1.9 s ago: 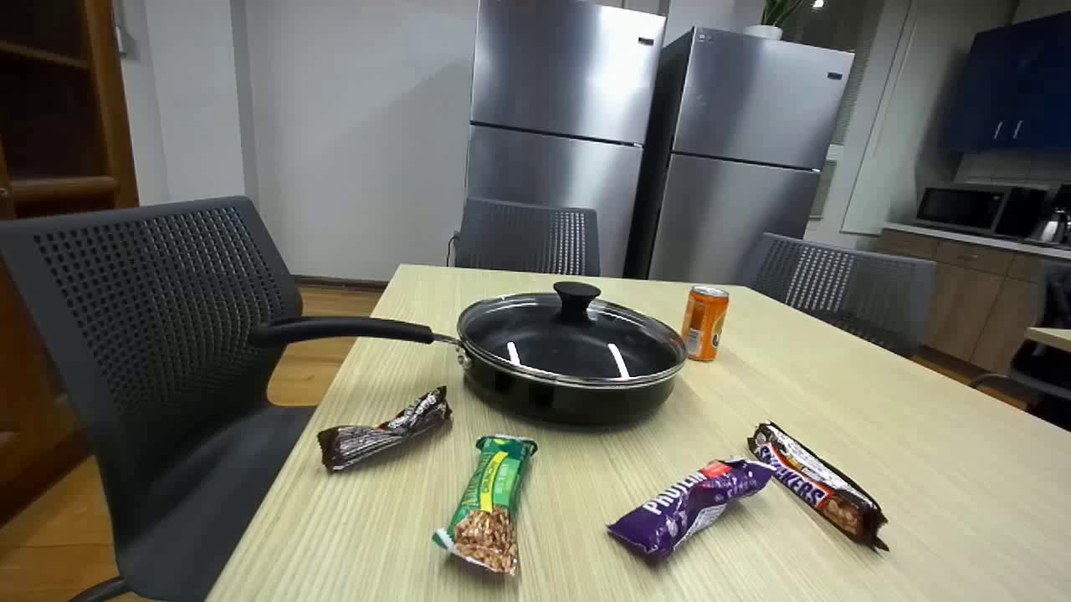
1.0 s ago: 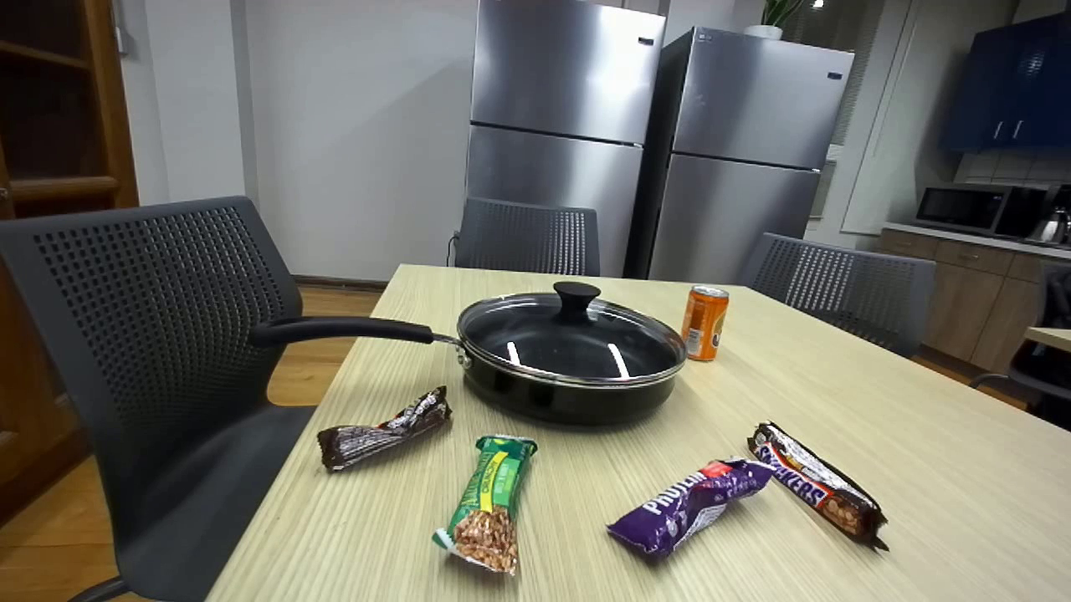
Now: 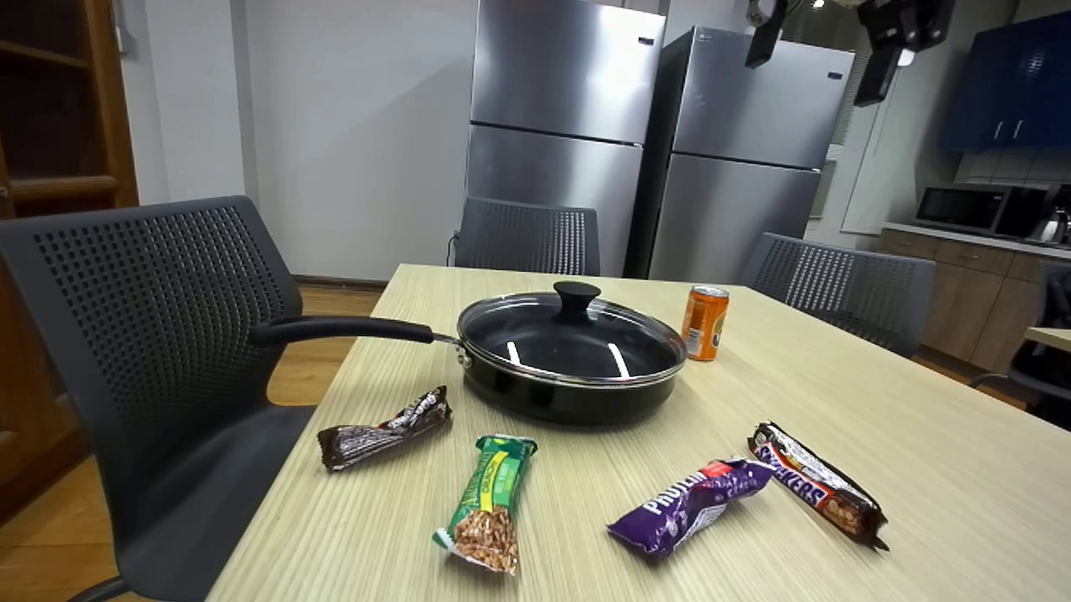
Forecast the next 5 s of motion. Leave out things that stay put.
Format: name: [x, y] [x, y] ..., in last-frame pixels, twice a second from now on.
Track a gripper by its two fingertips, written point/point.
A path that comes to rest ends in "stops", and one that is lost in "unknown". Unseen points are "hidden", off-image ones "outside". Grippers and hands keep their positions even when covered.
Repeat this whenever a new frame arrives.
gripper: [862, 103]/[765, 65] [788, 139]/[695, 109] [767, 162]/[677, 137] [767, 162]/[677, 138] [742, 194]/[653, 172] [685, 218]/[602, 197] [645, 242]/[568, 224] [632, 260]/[556, 246] [625, 273]/[550, 260] [616, 284]/[544, 272] [616, 297]/[545, 286]

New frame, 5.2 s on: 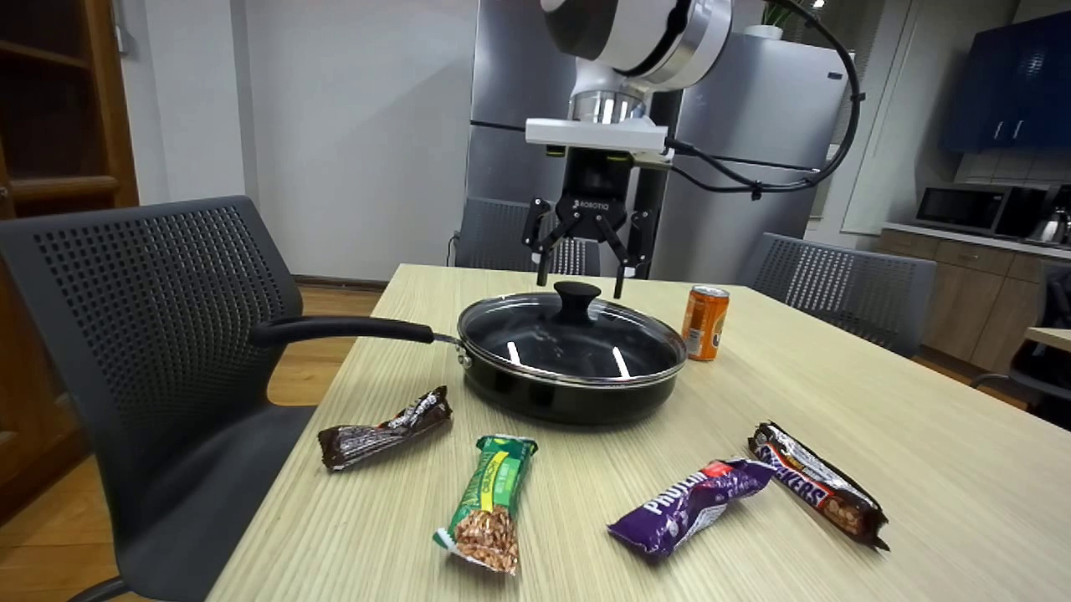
glass pan lid with black knob: [572, 336] [572, 336] [571, 335] [569, 323] [576, 300] [603, 284] [649, 274] [710, 279] [771, 283] [842, 302] [906, 337]
gripper: [614, 299]/[543, 288] [603, 304]/[546, 295] [598, 305]/[551, 298] [594, 291]/[547, 286] [599, 264]/[553, 258] [627, 249]/[580, 243] [669, 236]/[621, 228] [726, 234]/[677, 224] [792, 241]/[739, 230] [868, 266]/[810, 254] [945, 299]/[878, 285]

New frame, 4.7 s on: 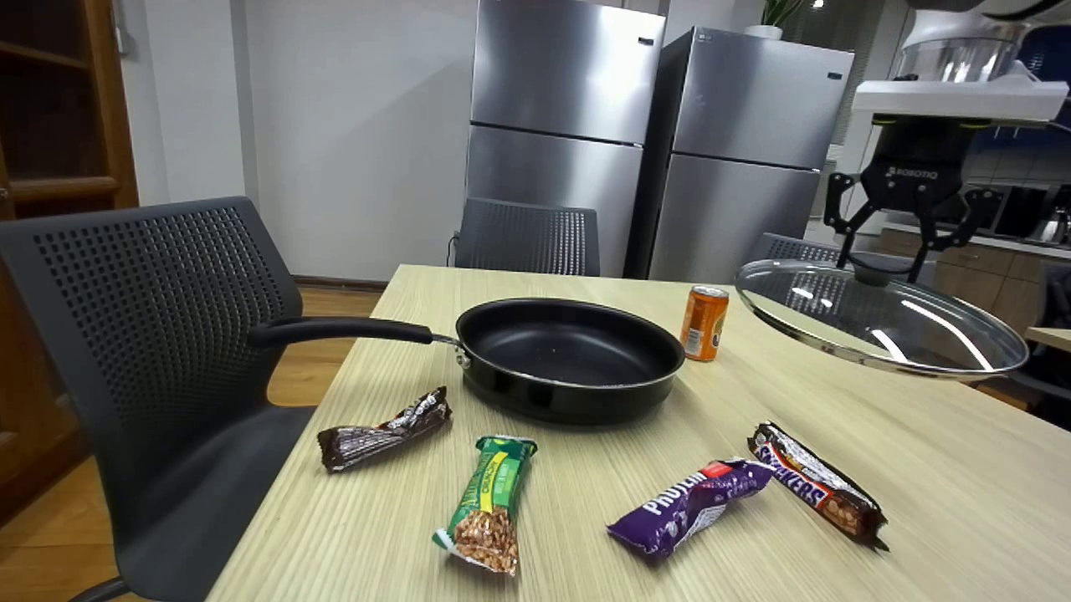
glass pan lid with black knob: [880, 318] [929, 354] [946, 383] [940, 411] [934, 425] [928, 434] [925, 439] stops
gripper: [906, 281]/[844, 268] [972, 316]/[901, 301] [991, 344]/[918, 325] [986, 379]/[915, 356] [972, 395]/[904, 370] [966, 402]/[900, 377] [956, 406]/[891, 382] [956, 401]/[878, 371] [945, 373]/[856, 339] [925, 337]/[833, 308] [884, 333]/[789, 313]

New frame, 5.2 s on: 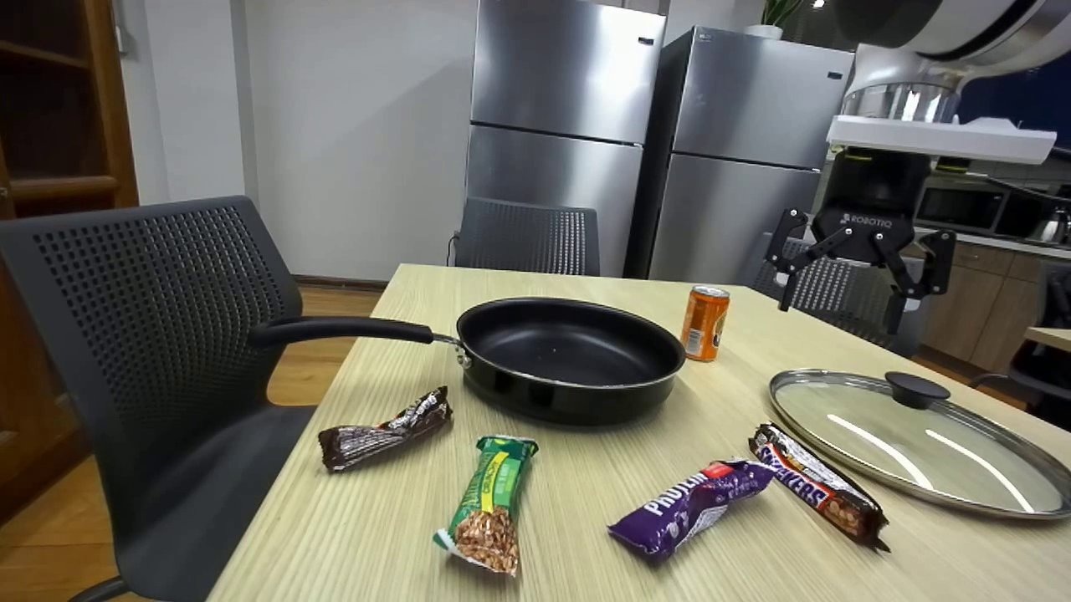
Snickers bar: [817, 485] [817, 485] [817, 485] [817, 485] [817, 485] [817, 485] [817, 485] [814, 482] [798, 457] [778, 399] [751, 353]
gripper: [883, 333]/[788, 313] [884, 334]/[789, 314] [881, 355]/[790, 342] [869, 385]/[785, 380] [843, 415]/[765, 414] [851, 459]/[775, 467] [846, 482]/[771, 493] [816, 484]/[783, 489] [800, 456]/[791, 457] [780, 396]/[772, 397] [754, 355]/[746, 355]

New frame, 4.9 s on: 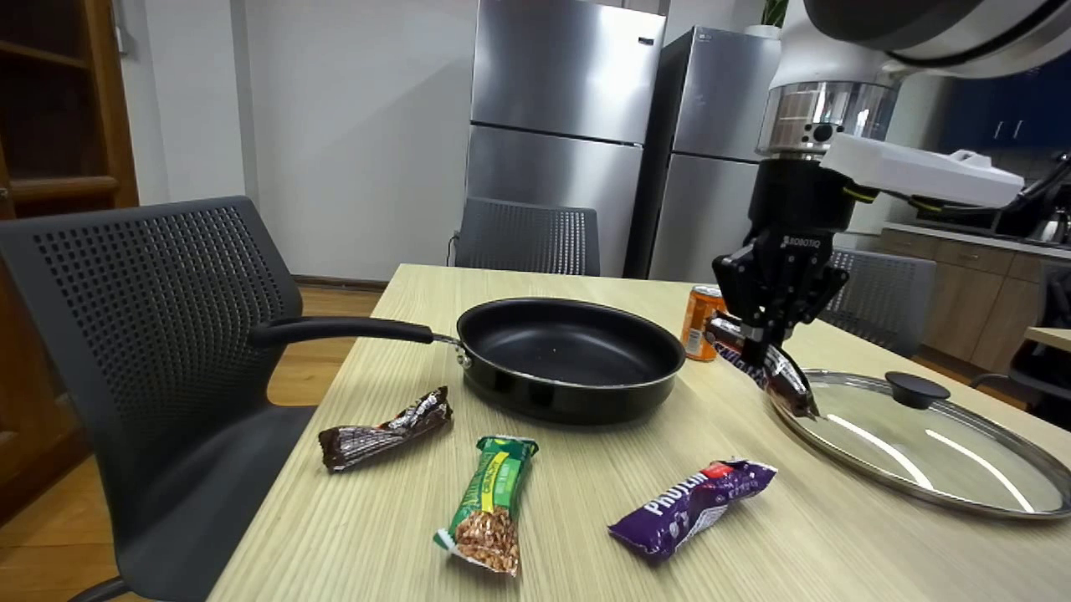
Snickers bar: [761, 365] [722, 320] [684, 286] [663, 302] [642, 317] [625, 334] [619, 354] [616, 364] stops
gripper: [761, 364]/[754, 365] [722, 320]/[715, 321] [685, 286]/[678, 286] [656, 296]/[649, 296] [633, 319]/[627, 319] [628, 335]/[621, 335] [624, 352]/[616, 352] [636, 344]/[597, 345] [645, 318]/[587, 318] [668, 326]/[604, 328] [695, 357]/[622, 361]

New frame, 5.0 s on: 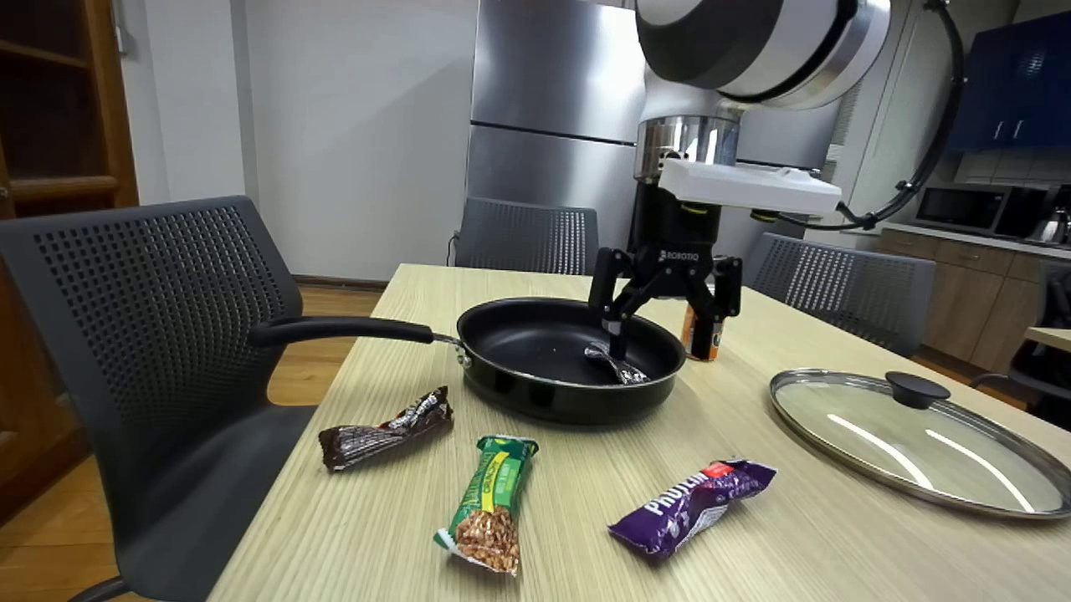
purple protein bar: [691, 507] [691, 507] [691, 507] [691, 507] [691, 507] [691, 507] [688, 497] [682, 483] [677, 468] [671, 406] [659, 338]
gripper: [695, 357]/[622, 361] [716, 390]/[632, 393] [734, 428]/[638, 428] [742, 454]/[635, 443] [748, 474]/[635, 455] [757, 509]/[640, 486] [725, 521]/[661, 505] [700, 515]/[683, 511] [686, 477]/[670, 473] [677, 411]/[662, 408] [663, 342]/[650, 339]

